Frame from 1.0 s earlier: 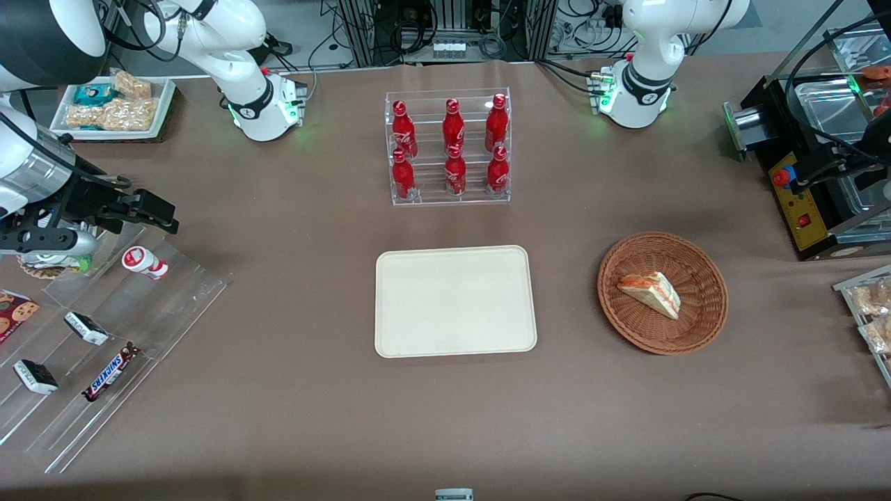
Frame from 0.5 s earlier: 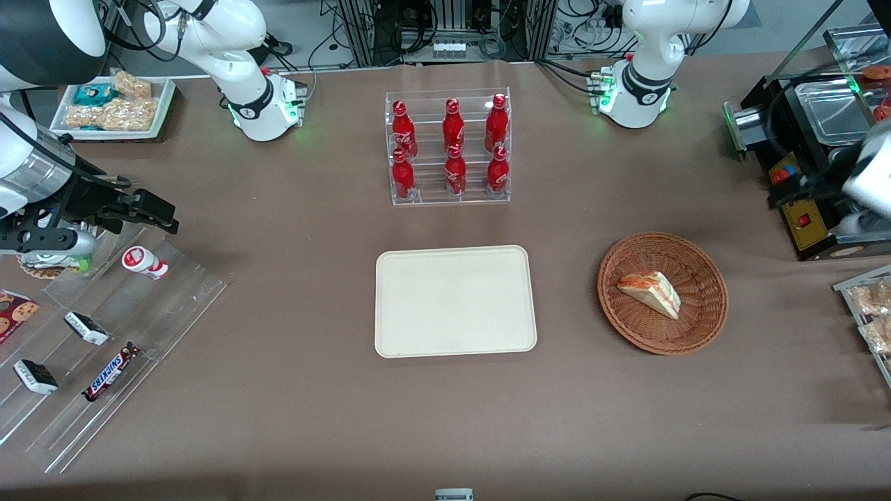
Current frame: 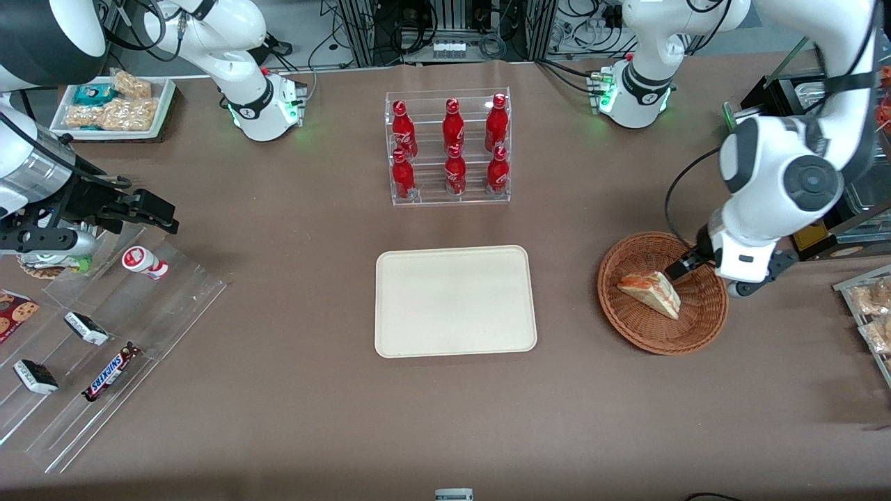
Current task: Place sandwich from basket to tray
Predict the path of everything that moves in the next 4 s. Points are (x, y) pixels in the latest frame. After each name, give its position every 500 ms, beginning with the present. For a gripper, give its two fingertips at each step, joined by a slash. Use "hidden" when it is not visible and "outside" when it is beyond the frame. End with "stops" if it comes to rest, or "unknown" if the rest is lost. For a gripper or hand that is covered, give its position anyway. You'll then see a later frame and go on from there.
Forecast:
triangular sandwich: (651, 292) (652, 292) (655, 297) (616, 301) (524, 299) (472, 304) stops
gripper: (673, 273)/(706, 250) (644, 290)/(664, 260) (642, 290)/(655, 271) (656, 288)/(665, 277) (517, 262)/(525, 259) (469, 286)/(475, 285) (456, 291)/(483, 289) (538, 300)/(580, 278) (687, 252)/(735, 228)

